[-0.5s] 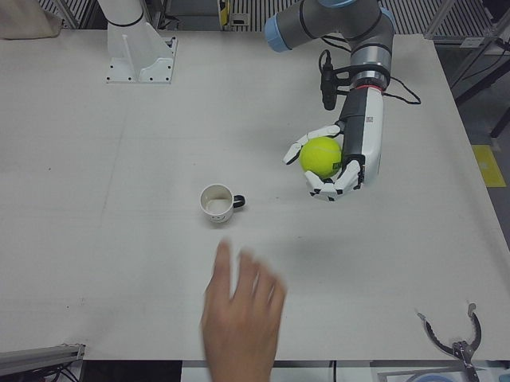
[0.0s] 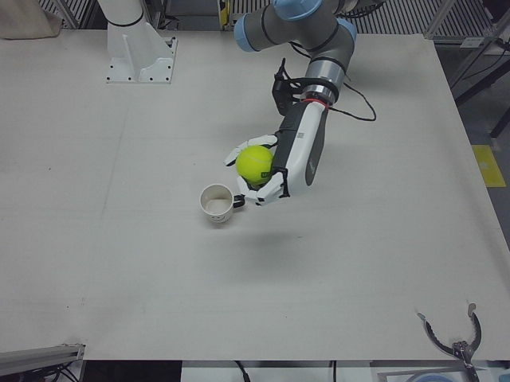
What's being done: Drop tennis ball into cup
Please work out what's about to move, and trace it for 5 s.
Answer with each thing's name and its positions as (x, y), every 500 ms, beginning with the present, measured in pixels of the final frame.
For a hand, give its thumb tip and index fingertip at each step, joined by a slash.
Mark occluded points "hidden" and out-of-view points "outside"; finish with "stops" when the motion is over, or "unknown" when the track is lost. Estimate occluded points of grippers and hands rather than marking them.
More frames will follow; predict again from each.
yellow tennis ball: (255, 165) (233, 171) (211, 176) (204, 177) (204, 176) (206, 174) (208, 172) (208, 172) (210, 179) (212, 188) (215, 197)
five-fingered robot hand: (226, 165)/(239, 178) (208, 168)/(218, 183) (191, 172)/(197, 187) (185, 171)/(189, 187) (185, 170)/(189, 192) (188, 169)/(188, 203) (191, 167)/(187, 213) (191, 166)/(194, 227) (189, 165)/(193, 227) (187, 163)/(190, 224) (184, 162)/(188, 221)

